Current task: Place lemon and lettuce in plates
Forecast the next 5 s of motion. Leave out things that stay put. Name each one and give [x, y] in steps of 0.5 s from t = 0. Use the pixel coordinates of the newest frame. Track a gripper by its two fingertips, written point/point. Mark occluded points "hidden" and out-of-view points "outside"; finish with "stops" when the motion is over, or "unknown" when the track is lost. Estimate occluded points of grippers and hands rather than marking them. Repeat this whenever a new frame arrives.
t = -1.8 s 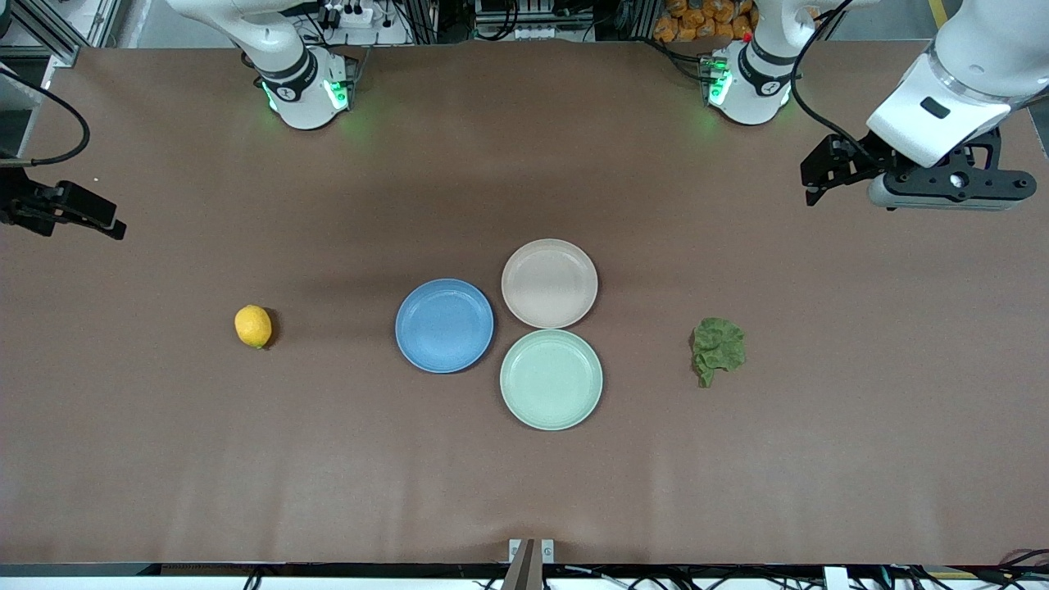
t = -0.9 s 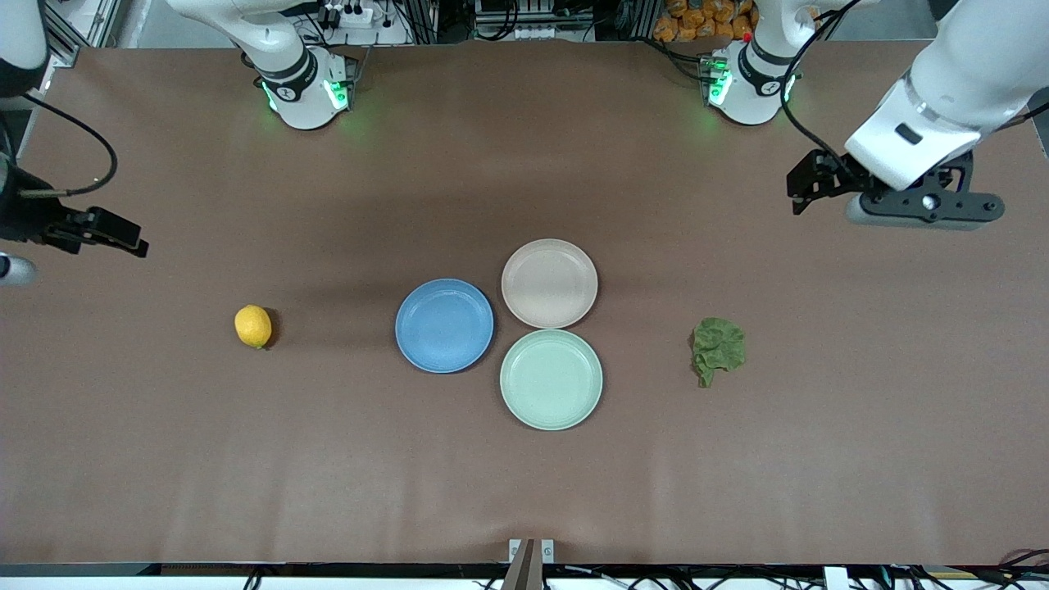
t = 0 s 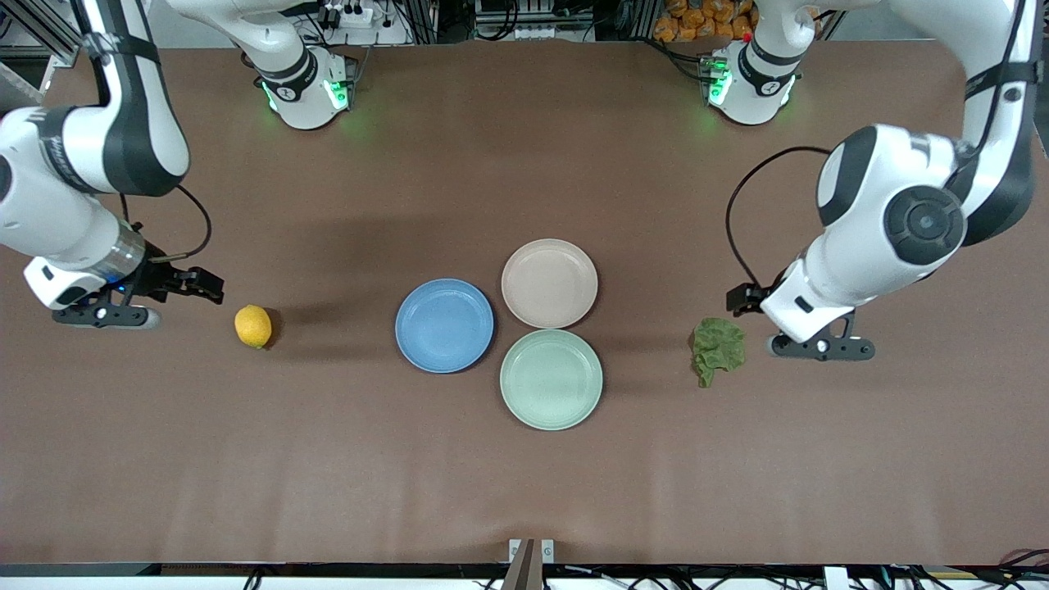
yellow lemon: [252, 326] [252, 326] [252, 326] [252, 327] [251, 330] [245, 329] [270, 329] [341, 333] [402, 341] [431, 344] [437, 344]
green lettuce leaf: [716, 349] [716, 349] [715, 351] [712, 353] [711, 354] [711, 355] [708, 358] [695, 363] [648, 349] [587, 316] [554, 295]
robot's left gripper: [737, 312]/[793, 315] [704, 341]/[752, 342] [693, 341]/[738, 343] [689, 347]/[733, 349] [689, 346]/[732, 348] [688, 346]/[730, 347] [705, 351]/[720, 351] [695, 358]/[697, 358] [651, 343]/[652, 343] [592, 306]/[593, 306] [544, 266]/[545, 266]
robot's right gripper: [167, 297]/[218, 299] [206, 306]/[252, 306] [216, 316]/[260, 316] [223, 325]/[266, 325] [236, 330]/[265, 330] [227, 327]/[257, 327] [264, 325]/[295, 328] [328, 327]/[359, 329] [393, 339]/[423, 340] [421, 345]/[450, 346] [411, 343]/[451, 346]

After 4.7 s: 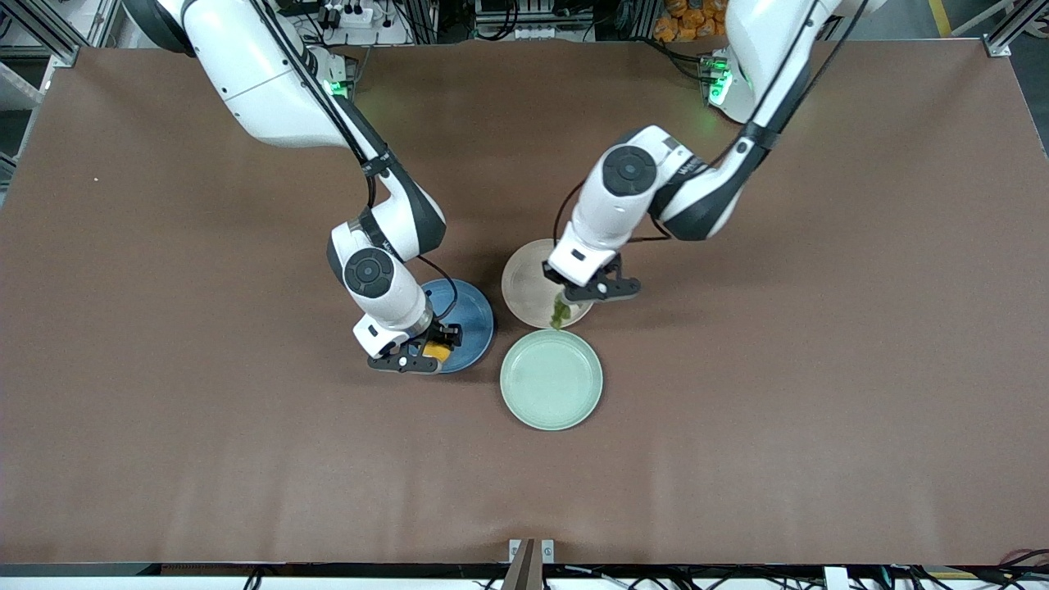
green lettuce leaf: [562, 300] [547, 291] [533, 282] stops
robot's left gripper: [567, 287]/[569, 287] [536, 264]/[547, 262] [531, 269]/[573, 264] [569, 299]/[614, 295] [643, 339]/[689, 337] [688, 344]/[735, 344] [704, 321]/[751, 321] [724, 310]/[774, 313] [749, 317]/[806, 320] [778, 280]/[841, 284] [791, 232]/[857, 237]
robot's right gripper: [421, 344]/[451, 346] [392, 339]/[436, 344] [293, 328]/[341, 332] [202, 341]/[251, 347] [146, 333]/[196, 341] [101, 276]/[161, 282] [48, 232]/[118, 238] [26, 224]/[100, 229] [25, 234]/[99, 239] [57, 222]/[125, 225] [67, 215]/[133, 218]

